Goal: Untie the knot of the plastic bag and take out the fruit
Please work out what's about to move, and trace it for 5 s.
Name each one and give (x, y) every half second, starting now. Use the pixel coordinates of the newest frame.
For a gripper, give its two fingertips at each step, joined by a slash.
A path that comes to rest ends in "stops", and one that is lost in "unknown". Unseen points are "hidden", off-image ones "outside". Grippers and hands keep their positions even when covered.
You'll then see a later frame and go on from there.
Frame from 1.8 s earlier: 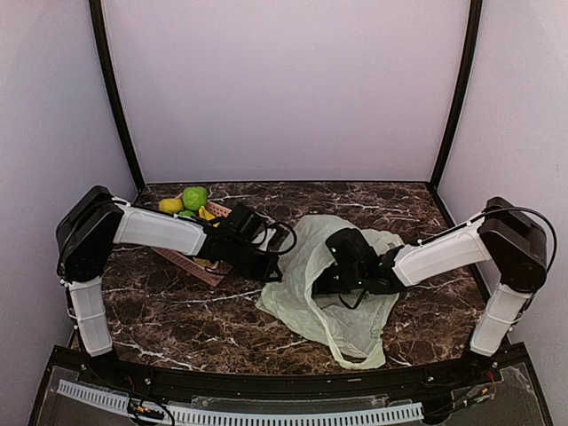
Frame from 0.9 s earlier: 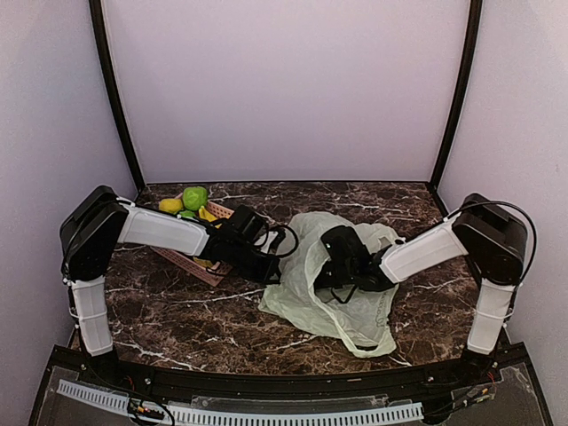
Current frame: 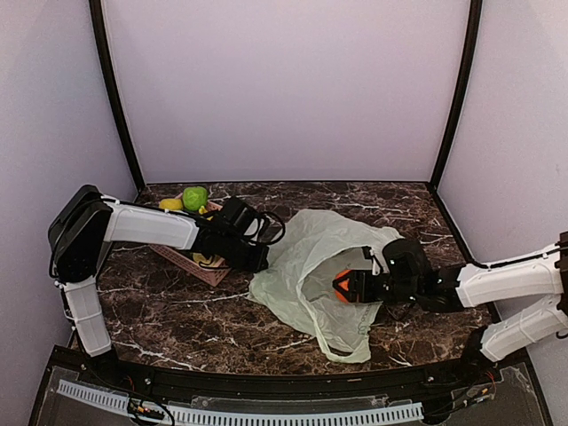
pale green plastic bag: (322, 279) (323, 283) (324, 287) (325, 289) stops
round orange fruit: (350, 285) (357, 301) (365, 318) (368, 308) (340, 255) (319, 226) (317, 229) (316, 231) (316, 233) stops
robot's left gripper: (266, 266)/(266, 266) (261, 264)/(265, 265) (249, 233)/(270, 236) (240, 216)/(261, 218) (273, 223)/(286, 237) (277, 213)/(296, 258) (293, 218)/(308, 270) (305, 216)/(319, 270) (311, 213)/(325, 267) (314, 216)/(327, 262) (315, 219)/(326, 260)
robot's right gripper: (336, 283)/(355, 282) (349, 282)/(366, 279) (354, 323)/(367, 317) (356, 311)/(360, 305) (317, 243)/(326, 241) (306, 225)/(311, 226) (304, 231)/(306, 233) (304, 230)/(306, 234) (304, 232)/(306, 236) (304, 236)/(306, 240) (304, 236)/(306, 241)

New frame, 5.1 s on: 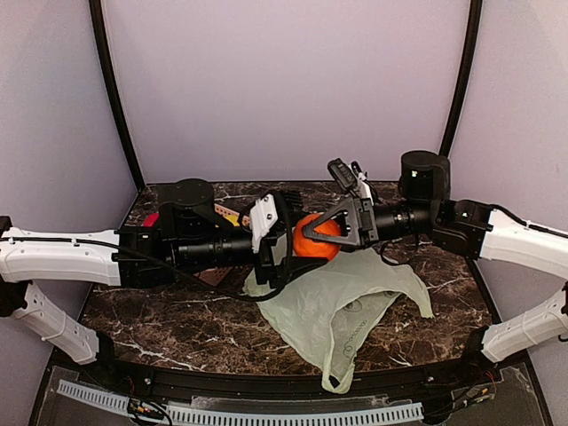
round orange fruit: (317, 238) (263, 228) (221, 212) (208, 213) (208, 217) (209, 217) (210, 217) hidden (210, 217) stops
robot's left gripper: (315, 220)/(326, 261) (268, 221)/(282, 256) (204, 206)/(226, 217) (199, 204)/(221, 211) (197, 211)/(220, 219) (194, 211)/(222, 221) (190, 192)/(219, 201) (255, 228)/(283, 248) (322, 281)/(350, 309) (322, 289)/(341, 313) (327, 297)/(329, 300)
robot's right gripper: (304, 234)/(307, 240) (345, 199)/(350, 208) (340, 203)/(349, 213) (344, 206)/(353, 216) (344, 206)/(353, 215) (344, 206)/(353, 216) (342, 215)/(355, 224) (361, 239)/(388, 247) (369, 238)/(399, 246) stops

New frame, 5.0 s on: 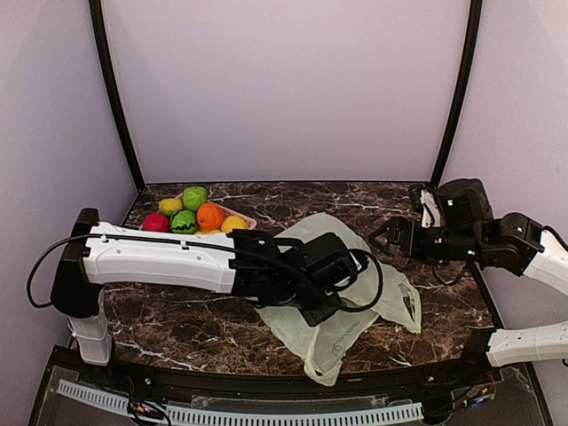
pale green plastic bag: (328, 291) (325, 284) (323, 275) (318, 271) (311, 270) (311, 268) (315, 265) (339, 309) stops
robot's left gripper: (327, 297)/(329, 300) (320, 266)/(320, 267) (312, 240)/(313, 240) (310, 231)/(311, 232) (304, 228)/(305, 228) (303, 224)/(303, 224) (326, 245)/(327, 246) (381, 294)/(382, 296) (305, 224)/(335, 243) (253, 251)/(280, 251) (265, 262)/(285, 260)
robot's right gripper: (370, 237)/(400, 246) (373, 230)/(397, 235) (354, 241)/(366, 240) (329, 275)/(344, 268) (318, 308)/(333, 297) (313, 300)/(328, 291) (321, 285)/(344, 283) (314, 278)/(340, 278) (315, 287)/(339, 287) stops

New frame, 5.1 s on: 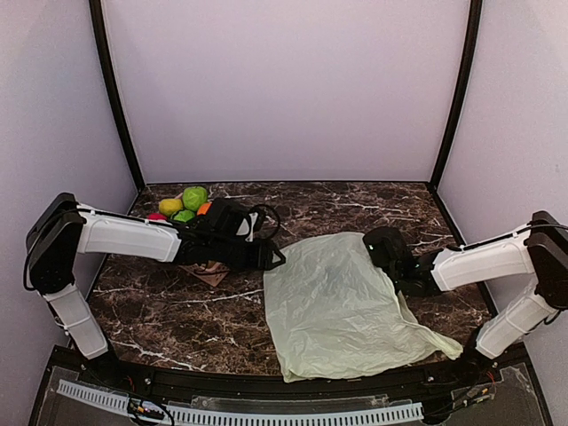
pale green plastic bag: (342, 310) (338, 307) (337, 303) (336, 302) (334, 302) (335, 301) (339, 291) (334, 286) (326, 290) (320, 286) (317, 281)
brown oval potato: hidden hidden hidden hidden hidden hidden hidden hidden (390, 292) (386, 316) (393, 310)
robot's left gripper: (267, 262)/(285, 261) (269, 277)/(269, 277) (268, 286)/(268, 286) (269, 284)/(269, 284) (267, 285)/(268, 285) (265, 276)/(266, 276) (276, 247)/(276, 247) (269, 240)/(269, 240) (269, 236)/(270, 236) (271, 227)/(271, 227) (266, 224)/(266, 224)
robot's right gripper: (312, 286)/(335, 286) (300, 282)/(323, 282) (282, 284)/(305, 282) (276, 304)/(300, 298) (277, 304)/(296, 297) (300, 294)/(321, 289) (353, 259)/(373, 259) (370, 265)/(388, 266) (377, 273)/(394, 274) (369, 308)/(385, 308) (376, 312)/(390, 313)

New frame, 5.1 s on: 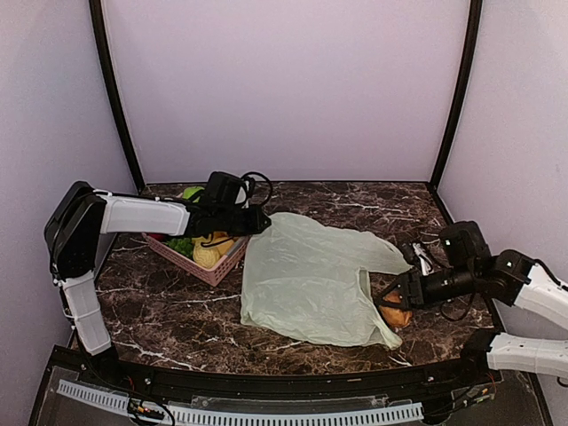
brown oval potato: (395, 309) (381, 253) (348, 221) (337, 204) (334, 204) (334, 207) (297, 202) (246, 197) (188, 212) (187, 219) (194, 224)
robot's left gripper: (266, 223)/(270, 223) (252, 181)/(270, 178) (310, 217)/(316, 217) (334, 229)/(335, 225) (339, 222)/(340, 217) (339, 222)/(341, 219) (333, 232)/(339, 231) (238, 209)/(250, 206) (182, 229)/(197, 227) (181, 233)/(196, 232) (182, 230)/(200, 228)
robot's right gripper: (378, 300)/(392, 301) (369, 234)/(384, 235) (329, 208)/(340, 207) (319, 191)/(328, 191) (315, 191)/(324, 190) (315, 192)/(324, 190) (325, 179)/(341, 180) (341, 182)/(363, 185) (347, 187)/(370, 191) (348, 190)/(372, 195) (351, 193)/(374, 198)

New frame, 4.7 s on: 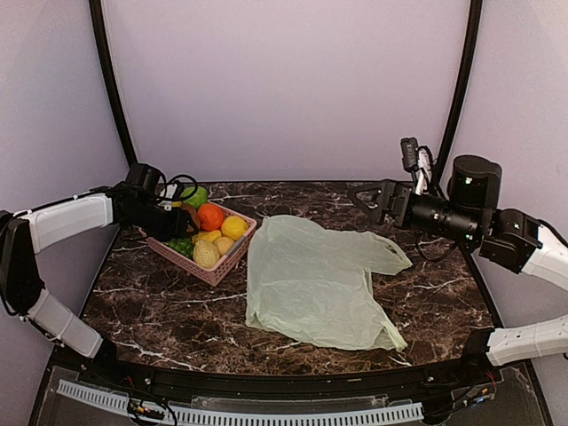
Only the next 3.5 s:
brown oval potato: (187, 219) (199, 227) stops
robot's left gripper: (182, 232)/(197, 231) (182, 229)/(203, 227) (177, 223)/(200, 220) (133, 217)/(155, 208) (90, 224)/(117, 210) (107, 243)/(136, 236) stops
robot's right gripper: (349, 192)/(372, 197) (351, 192)/(374, 198) (348, 197)/(372, 201) (379, 197)/(407, 205) (430, 206)/(456, 217) (439, 219)/(467, 224) (442, 233)/(472, 237) (444, 228)/(474, 232)

